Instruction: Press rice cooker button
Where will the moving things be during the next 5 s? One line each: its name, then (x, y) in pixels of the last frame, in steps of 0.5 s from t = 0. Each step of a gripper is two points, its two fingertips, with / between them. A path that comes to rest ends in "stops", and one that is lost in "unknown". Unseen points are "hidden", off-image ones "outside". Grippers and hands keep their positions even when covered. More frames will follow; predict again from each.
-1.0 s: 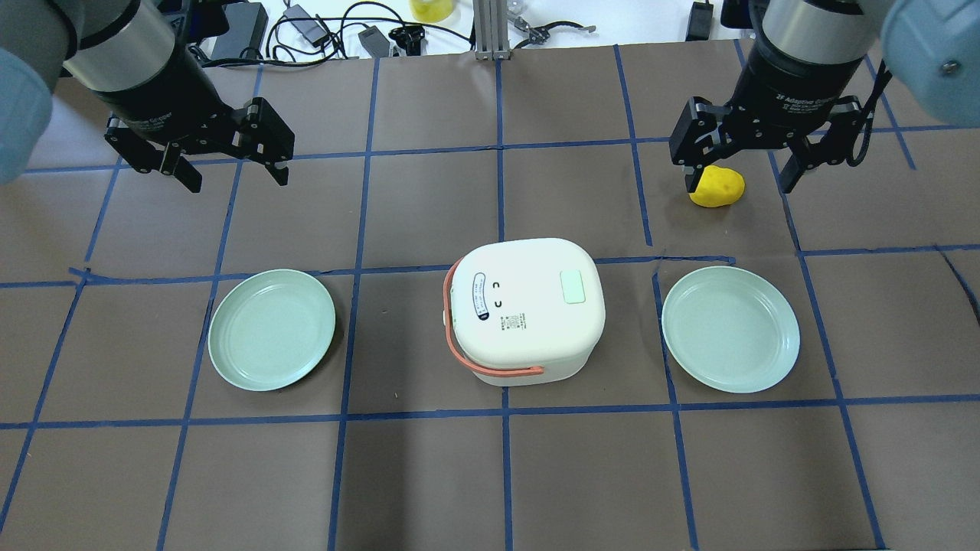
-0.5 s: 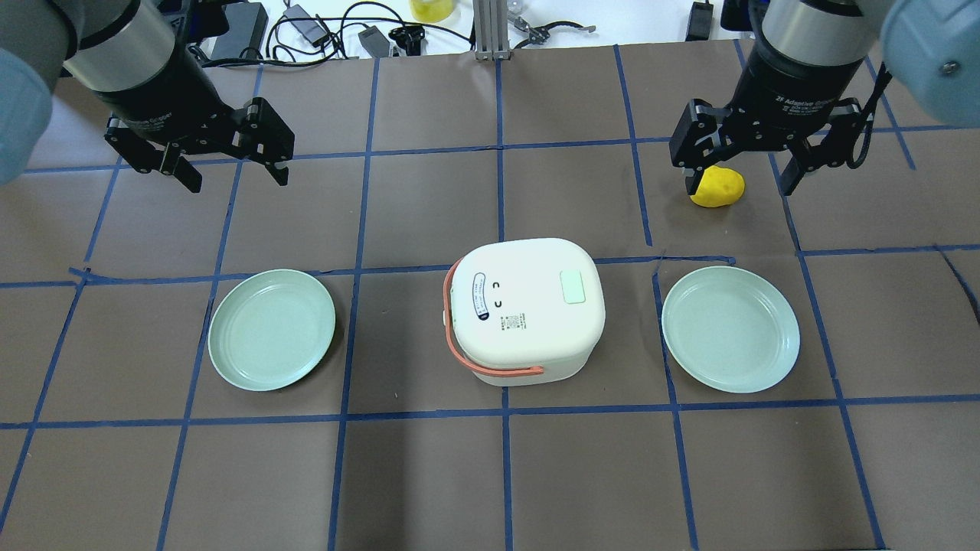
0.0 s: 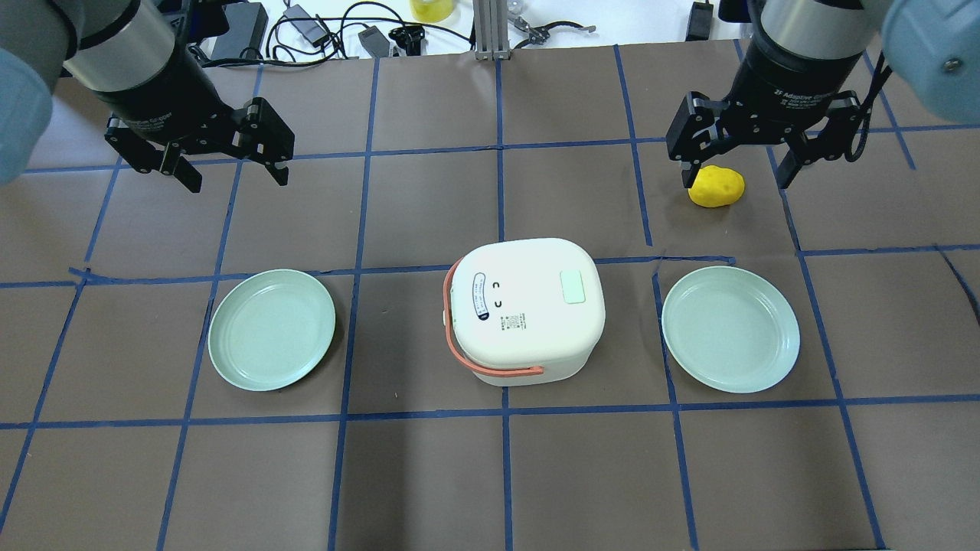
robot's right gripper: (690, 181)/(777, 182) (690, 174)/(778, 175) (690, 179)/(779, 180) (670, 188)/(749, 192) (624, 228)/(648, 231) (594, 268)/(594, 268) (584, 278)/(584, 278) (581, 283)/(581, 283) (577, 291)/(577, 291) (576, 299)/(576, 299) (577, 303)/(577, 303)

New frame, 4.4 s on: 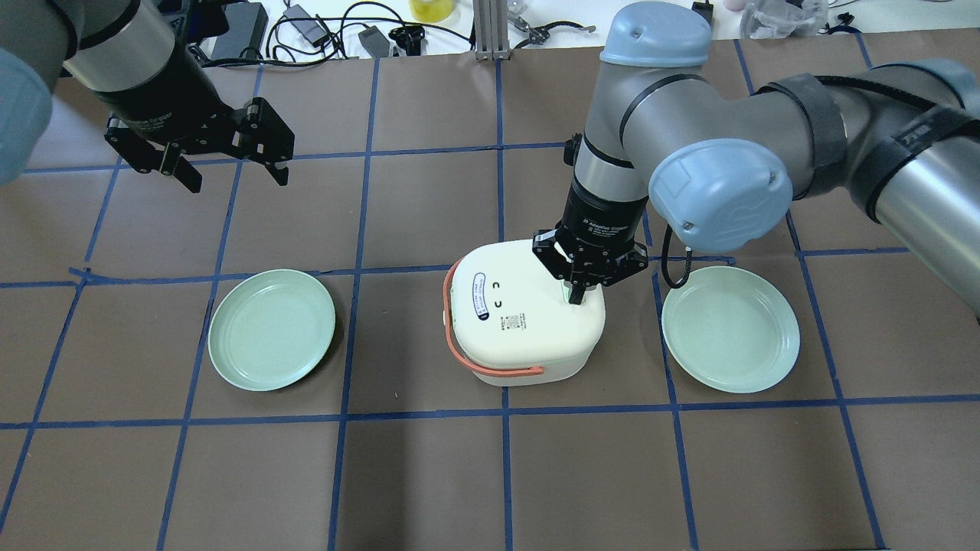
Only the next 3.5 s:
white rice cooker lid: (527, 300) (527, 298) (528, 297) (528, 295) (494, 277) (463, 270) stops
robot's right gripper: (576, 297)/(576, 297) (576, 301)/(576, 301) (577, 306)/(577, 306) (570, 260)/(575, 261) (563, 186)/(633, 202) (621, 151)/(705, 161) (682, 153)/(769, 154) (694, 162)/(783, 162)

